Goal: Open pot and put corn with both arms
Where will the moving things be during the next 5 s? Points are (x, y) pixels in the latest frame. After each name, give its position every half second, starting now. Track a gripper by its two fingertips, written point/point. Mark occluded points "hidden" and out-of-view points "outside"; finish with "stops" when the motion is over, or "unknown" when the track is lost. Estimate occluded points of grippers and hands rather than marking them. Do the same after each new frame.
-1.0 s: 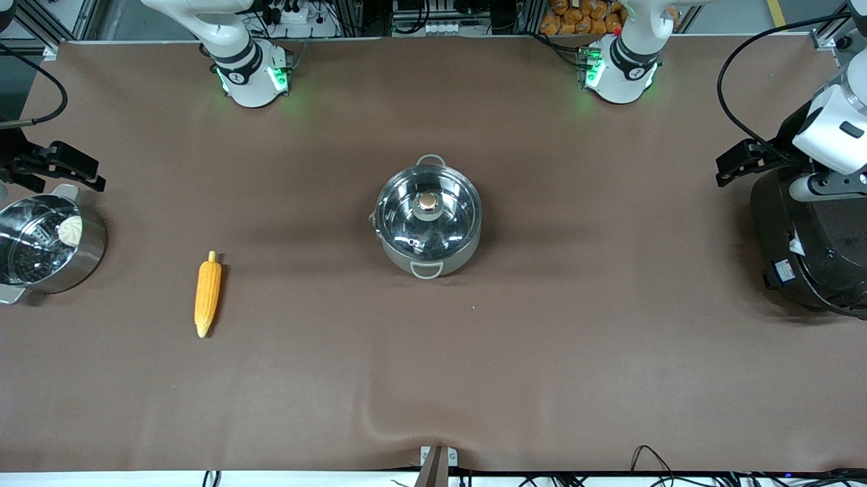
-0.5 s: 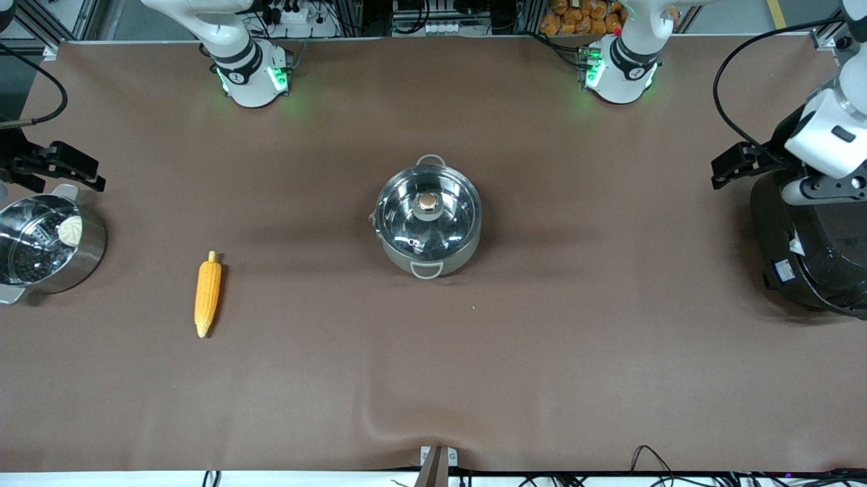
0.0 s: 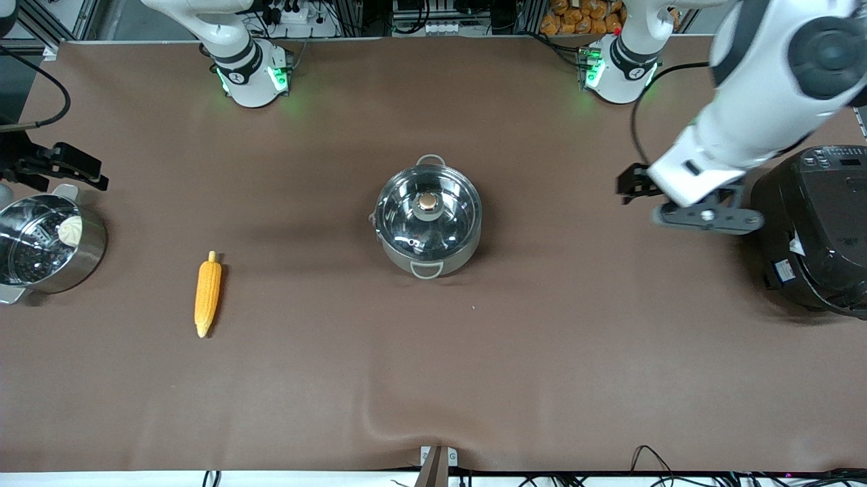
yellow corn cob: (207, 294) (207, 294) (207, 294) (207, 294) (207, 294) (207, 294) (208, 292) (218, 284) (281, 259) (368, 231) (403, 219)
glass pot lid with knob: (428, 211) (428, 211) (428, 211) (428, 211) (428, 211) (428, 211) (435, 210) (480, 210) (589, 225) (632, 238) (626, 240)
robot's left gripper: (629, 200)/(683, 205) (489, 219)/(536, 214) (430, 214)/(471, 202) (414, 213)/(452, 200) (411, 213)/(444, 202) (415, 208)/(436, 201) (416, 208)/(436, 201) (459, 204)/(482, 195) (606, 223)/(631, 214) (627, 242)/(647, 233) (622, 240)/(640, 232)
robot's right gripper: (50, 187)/(105, 186) (95, 223)/(143, 223) (144, 267)/(184, 268) (171, 288)/(208, 288) (187, 295)/(222, 293) (189, 294)/(223, 292) (201, 293)/(218, 292) (207, 285)/(222, 283) (276, 259)/(291, 255) (361, 231)/(375, 224) (398, 218)/(410, 209)

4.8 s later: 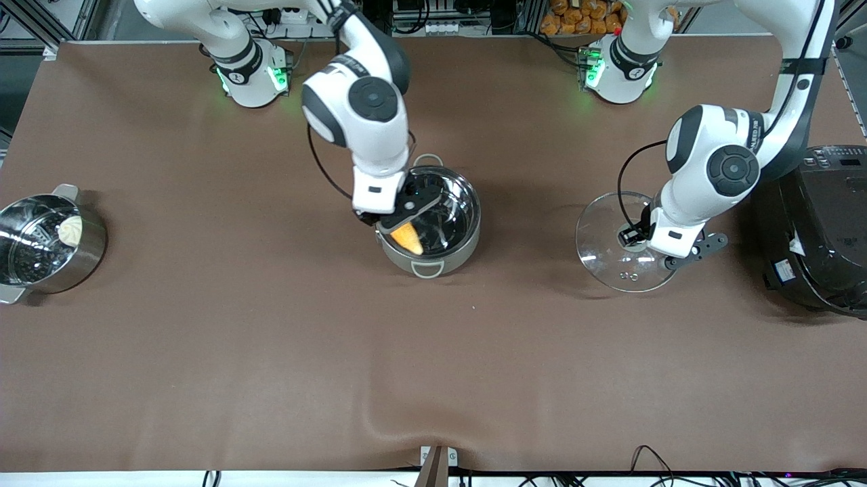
yellow corn cob: (397, 219) (411, 220) (424, 221) stops
robot's left gripper: (626, 242)/(645, 234) (620, 239)/(637, 231) (614, 239)/(630, 231) (612, 246)/(637, 233) (651, 258)/(688, 241) (712, 240)/(765, 231) (727, 212)/(784, 203) (725, 200)/(782, 192) (736, 196)/(795, 192) (735, 183)/(793, 180) (735, 183)/(793, 179)
robot's right gripper: (383, 223)/(396, 214) (406, 223)/(417, 214) (413, 225)/(425, 216) (405, 225)/(437, 207) (351, 237)/(393, 226) (233, 268)/(278, 257) (91, 235)/(141, 228) (58, 178)/(114, 174) stops

